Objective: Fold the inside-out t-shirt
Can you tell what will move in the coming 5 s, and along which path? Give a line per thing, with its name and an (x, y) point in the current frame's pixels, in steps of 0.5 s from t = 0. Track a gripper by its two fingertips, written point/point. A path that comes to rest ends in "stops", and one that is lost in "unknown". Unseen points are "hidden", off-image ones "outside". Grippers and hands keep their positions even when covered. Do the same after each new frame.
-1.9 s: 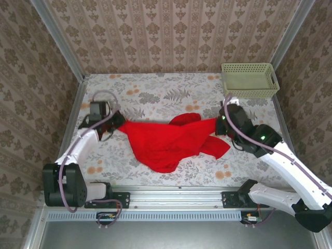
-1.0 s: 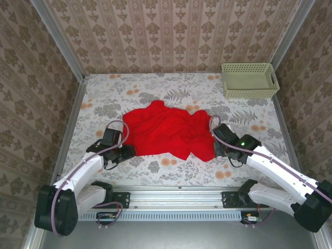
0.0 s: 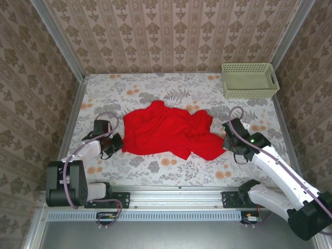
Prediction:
red t-shirt: (169, 131) (179, 115) (179, 125) (177, 125) (175, 126) (173, 126) (171, 127) (171, 128) (170, 129) (170, 128) (171, 116)
robot's left gripper: (121, 145)/(122, 145) (110, 97)/(110, 97) (124, 113)/(125, 113) (124, 112)/(124, 111) (116, 110)/(116, 110) (116, 111)/(116, 111) (116, 111)/(116, 111) (108, 119)/(108, 119) (107, 121)/(107, 121) (107, 121)/(107, 121) (91, 95)/(91, 95)
robot's right gripper: (232, 143)/(232, 143) (257, 92)/(257, 92) (236, 102)/(236, 102) (229, 98)/(229, 98) (178, 146)/(183, 143) (196, 142)/(204, 140) (189, 158)/(202, 154) (209, 155)/(214, 154) (209, 156)/(215, 156) (213, 155)/(214, 155) (253, 87)/(253, 87)

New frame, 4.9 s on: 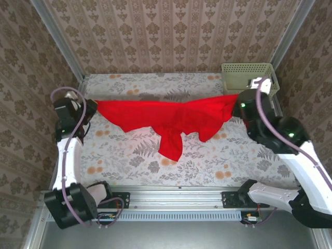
red t-shirt: (170, 118) (175, 108) (172, 106) (169, 104) (173, 105) (177, 105) (179, 107) (180, 111) (182, 114) stops
robot's left gripper: (94, 103)/(94, 103) (81, 79)/(81, 79) (89, 71)/(90, 71) (99, 63)/(99, 63) (78, 48)/(78, 48) (121, 128)/(122, 127) (122, 132)/(122, 132) (124, 139)/(124, 139) (114, 148)/(122, 142) (145, 127)/(153, 123) (144, 137)/(152, 134)
robot's right gripper: (244, 97)/(245, 97) (280, 68)/(281, 69) (298, 52)/(299, 52) (252, 35)/(252, 36) (280, 23)/(280, 24) (231, 123)/(232, 123) (236, 135)/(236, 136) (242, 140)/(243, 141) (246, 131)/(258, 139) (211, 123)/(223, 127) (210, 152)/(217, 153)

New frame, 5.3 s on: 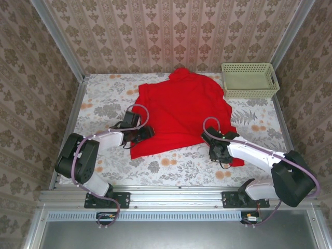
robot's left gripper: (144, 137)/(152, 133) (144, 137)/(152, 133) (144, 137)/(151, 133) (143, 137)/(150, 133) (143, 137)/(151, 133) (143, 137)/(150, 133) (142, 137)/(150, 133) (141, 137)/(149, 133) (133, 136)/(141, 132) (129, 136)/(139, 131) (129, 138)/(139, 134)
robot's right gripper: (217, 158)/(222, 158) (224, 157)/(228, 157) (219, 161)/(226, 162) (224, 158)/(229, 159) (226, 159)/(227, 159) (221, 163)/(222, 163) (217, 165)/(222, 165) (212, 164)/(220, 165) (221, 157)/(226, 158) (212, 158)/(219, 157) (206, 164)/(213, 163)

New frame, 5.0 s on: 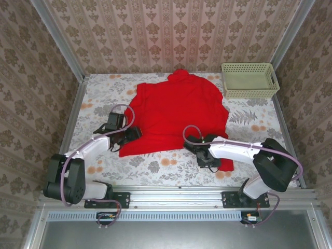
red t-shirt: (178, 116) (178, 116) (177, 117) (177, 118) (178, 118) (183, 118) (183, 119) (183, 120) (179, 136) stops
robot's left gripper: (129, 138)/(139, 134) (126, 142)/(135, 137) (122, 141)/(131, 137) (124, 141)/(132, 138) (136, 139)/(145, 138) (129, 144)/(138, 140) (135, 130)/(145, 127) (139, 133)/(149, 130) (133, 133)/(143, 129) (134, 101)/(143, 97) (141, 98)/(147, 95)
robot's right gripper: (206, 164)/(214, 163) (214, 162)/(214, 162) (215, 159)/(215, 159) (198, 165)/(208, 163) (213, 144)/(221, 147) (227, 135)/(232, 139) (209, 119)/(218, 121) (202, 127)/(213, 128) (202, 140)/(214, 141) (193, 109)/(206, 110) (193, 93)/(205, 94)

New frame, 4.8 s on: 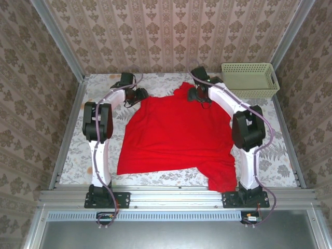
red t-shirt: (179, 136) (180, 136) (180, 141) (180, 145) (181, 148) (181, 149) (181, 150) (181, 150) (181, 150) (180, 150) (179, 143)
robot's left gripper: (139, 101)/(146, 97) (144, 97)/(145, 96) (140, 92)/(140, 92) (128, 104)/(128, 104) (127, 155)/(132, 153) (127, 144)/(134, 141) (130, 142)/(137, 140) (134, 143)/(140, 142) (137, 142)/(138, 142) (135, 138)/(135, 138) (122, 116)/(122, 116)
robot's right gripper: (192, 98)/(204, 99) (195, 91)/(207, 91) (201, 95)/(201, 95) (210, 100)/(211, 100) (214, 154)/(222, 154) (206, 126)/(215, 127) (205, 125)/(213, 126) (204, 124)/(212, 125) (201, 124)/(208, 124) (202, 119)/(203, 119) (212, 94)/(212, 94)

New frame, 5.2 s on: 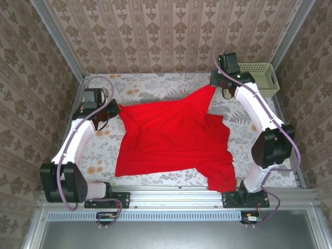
red t-shirt: (178, 139) (171, 130) (171, 131) stops
robot's left gripper: (117, 109)/(117, 109) (122, 89)/(122, 89) (119, 99)/(127, 95) (126, 99)/(132, 96) (125, 100)/(132, 96) (123, 104)/(127, 101) (120, 114)/(124, 112) (120, 113)/(125, 109) (123, 108)/(124, 107) stops
robot's right gripper: (217, 79)/(217, 79) (209, 63)/(209, 63) (198, 66)/(208, 65) (199, 90)/(208, 90) (200, 96)/(210, 97) (198, 105)/(207, 106) (201, 124)/(206, 124) (199, 98)/(206, 100) (199, 91)/(205, 92) (201, 87)/(207, 88) (202, 88)/(204, 89)

